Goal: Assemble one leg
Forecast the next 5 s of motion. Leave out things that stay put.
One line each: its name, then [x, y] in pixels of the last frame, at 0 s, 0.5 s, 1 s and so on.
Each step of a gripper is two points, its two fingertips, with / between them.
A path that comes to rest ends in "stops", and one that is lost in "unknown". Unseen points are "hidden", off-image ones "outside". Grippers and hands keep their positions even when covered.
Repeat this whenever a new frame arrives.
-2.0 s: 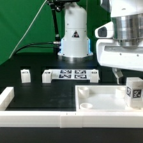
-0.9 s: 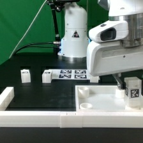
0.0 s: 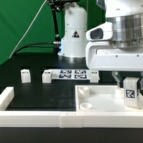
gripper: [125, 88]/[137, 88] [127, 87]/[136, 90] [125, 86]/[140, 91] [120, 87]/outside [119, 90]/outside [126, 90]/[138, 88] [125, 89]/[137, 89] [127, 88]/[139, 90] [131, 88]/[138, 92] [128, 85]/outside [122, 88]/outside

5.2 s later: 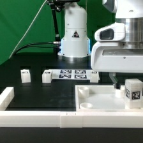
gripper: [121, 89]/outside [119, 91]/outside [126, 90]/[138, 89] [127, 89]/[139, 91] [128, 89]/[138, 92] [126, 87]/[142, 94] [122, 88]/outside [119, 91]/outside [124, 91]/[140, 90] [126, 90]/[138, 91] [128, 89]/[138, 92]

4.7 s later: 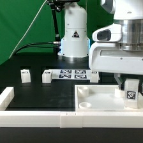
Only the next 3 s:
white table leg with markers: [132, 94] [132, 94] [133, 94] [133, 94] [133, 94] [133, 94] [128, 94]
white square tabletop: [108, 99] [108, 99] [109, 99] [109, 99] [108, 99] [108, 99] [104, 98]
gripper: [126, 90]/[138, 91] [129, 89]/[138, 93] [126, 87]/[142, 95] [122, 89]/outside [120, 92]/outside [127, 91]/[138, 90] [125, 90]/[138, 91]

